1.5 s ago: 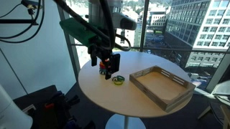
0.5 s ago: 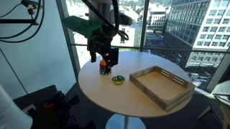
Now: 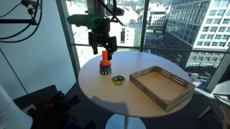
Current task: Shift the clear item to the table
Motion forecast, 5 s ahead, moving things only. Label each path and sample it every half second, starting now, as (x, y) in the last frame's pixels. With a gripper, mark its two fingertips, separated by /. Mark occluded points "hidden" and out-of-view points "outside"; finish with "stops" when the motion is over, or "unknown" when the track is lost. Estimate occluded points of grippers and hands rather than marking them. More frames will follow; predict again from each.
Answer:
gripper: (109, 61)/(96, 55) (109, 53)/(97, 50) (108, 54)/(96, 51) (108, 54)/(96, 52) (107, 55)/(96, 52) (106, 58)/(95, 55) (106, 58)/(96, 56) (107, 59)/(97, 57) (108, 61)/(98, 59) (109, 61)/(100, 59) (109, 61)/(100, 60)

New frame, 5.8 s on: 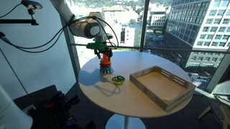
clear plastic ring: (105, 59) (104, 54) (104, 49) (108, 48) (111, 56) (112, 65) (114, 68) (117, 70) (118, 73) stops
gripper: (109, 61)/(100, 59) (108, 56)/(99, 55) (108, 50)/(99, 49) (113, 48)/(104, 47) (117, 58)/(108, 56) (116, 70)/(108, 66) (119, 72)/(110, 68) (122, 74)/(114, 70) (122, 77)/(113, 74) (121, 78)/(113, 74) (120, 78)/(111, 74)

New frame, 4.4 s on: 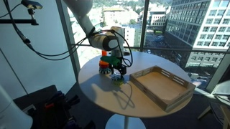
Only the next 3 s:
gripper: (121, 78)/(113, 74) (121, 78)/(112, 74) (117, 74)/(108, 70) (114, 67)/(104, 63) (108, 56)/(98, 53) (104, 45)/(94, 44) (101, 41)/(92, 40)

